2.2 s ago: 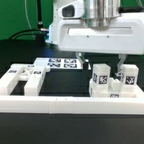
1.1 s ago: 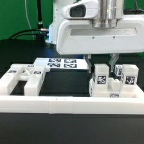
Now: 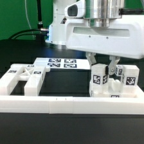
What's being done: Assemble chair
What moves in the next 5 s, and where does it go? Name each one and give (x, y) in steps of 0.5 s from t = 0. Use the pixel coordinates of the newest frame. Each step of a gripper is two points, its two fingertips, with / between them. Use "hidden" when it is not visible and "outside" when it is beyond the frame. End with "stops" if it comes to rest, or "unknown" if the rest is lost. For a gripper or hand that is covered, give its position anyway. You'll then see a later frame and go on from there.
white chair leg: (100, 78) (101, 78) (101, 78) (101, 79) (101, 79) (101, 79) (98, 79) (94, 78) (93, 78) stops
white chair seat: (115, 89) (114, 89) (114, 89) (114, 89) (114, 89) (114, 89) (111, 89) (108, 90) (107, 90) stops
gripper: (97, 71)/(107, 73) (101, 71)/(107, 74) (97, 70)/(113, 75) (90, 71)/(116, 74) (87, 73)/(115, 74) (87, 74)/(112, 73) (94, 74)/(106, 73) (89, 73)/(101, 74) (82, 67)/(108, 70) (79, 62)/(106, 64) (81, 65)/(108, 66)

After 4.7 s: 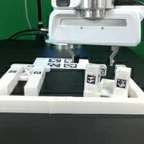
white chair leg: (93, 78) (93, 78) (93, 78) (93, 78) (93, 78) (92, 77) (95, 67) (93, 57) (84, 58) (78, 63) (72, 70)
white chair seat: (107, 90) (107, 90) (107, 90) (107, 90) (107, 90) (106, 89) (108, 80) (106, 71) (97, 68) (92, 67) (86, 67)
gripper: (79, 63)/(107, 64) (84, 70)/(110, 72) (80, 81)/(106, 83) (75, 87)/(99, 91) (76, 89)/(97, 93) (85, 91)/(88, 91) (88, 83)/(90, 83) (84, 69)/(85, 69) (76, 65)/(78, 65) (73, 61)/(75, 61) (68, 61)/(70, 61)

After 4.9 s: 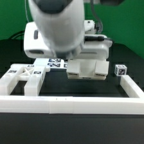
white chair leg: (73, 68) (68, 78) stops
white chair seat: (87, 67) (83, 68) (88, 68) stops
gripper: (70, 60)/(71, 60) (66, 64)/(68, 64) (54, 67)/(73, 68) (47, 65)/(70, 66) (46, 64)/(70, 65) (45, 67)/(70, 68) (31, 73)/(57, 72) (23, 75)/(50, 75) (21, 77)/(47, 77) (21, 87)/(47, 87) (25, 89)/(49, 89)

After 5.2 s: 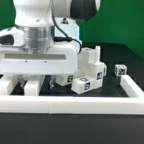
white chair backrest: (23, 79) (25, 72) (25, 58) (28, 45) (34, 40) (51, 32) (77, 30) (82, 33) (87, 33) (91, 38) (90, 39)
gripper: (27, 89)/(46, 89) (29, 88)/(40, 88) (31, 68)/(43, 67) (35, 47)/(47, 47) (36, 49)/(47, 49) (45, 35)/(55, 35) (74, 38)/(84, 39) (76, 40)/(85, 41) (79, 37)/(88, 38) (84, 41)/(93, 42) (83, 42)/(91, 43)

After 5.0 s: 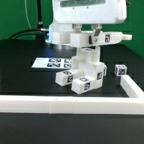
white chair leg: (67, 78) (67, 78) (67, 78) (66, 77) (66, 77) (66, 76) (63, 76) (62, 77) (60, 77) stops
white chair seat: (88, 68) (88, 68) (88, 68) (88, 68) (87, 68) (86, 67) (84, 67) (83, 68) (81, 68) stops
white chair backrest: (90, 39) (90, 39) (90, 39) (92, 39) (92, 42) (91, 47) (88, 53) (86, 55) (85, 55) stops
gripper: (83, 42)/(91, 43) (83, 42)/(92, 43) (83, 43)/(91, 44) (85, 45)/(94, 46) (86, 46)/(94, 47) (84, 52)/(92, 54) (82, 58)/(90, 60) (80, 61)/(89, 63) (74, 61)/(90, 65) (70, 58)/(91, 61) (68, 38)/(92, 39)

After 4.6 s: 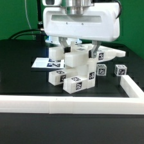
white chair leg: (60, 77) (60, 77) (60, 77) (60, 77) (60, 77) (60, 77) (60, 77) (60, 77) (61, 77) (65, 79) (65, 80)
white chair seat: (81, 68) (81, 68) (81, 68) (81, 68) (81, 68) (81, 68) (81, 68) (81, 68) (82, 69) (86, 72) (86, 73)
white chair backrest: (85, 54) (85, 54) (85, 54) (85, 54) (85, 54) (85, 54) (85, 54) (85, 54) (87, 55) (94, 58) (94, 58)
gripper: (69, 55)/(90, 58) (69, 37)/(92, 37) (64, 39)/(90, 37) (64, 41)/(86, 38) (62, 37)/(83, 34) (60, 39)/(80, 36) (56, 42)/(74, 39) (55, 50)/(72, 47) (60, 55)/(79, 53) (62, 62)/(82, 60) (63, 62)/(84, 60)

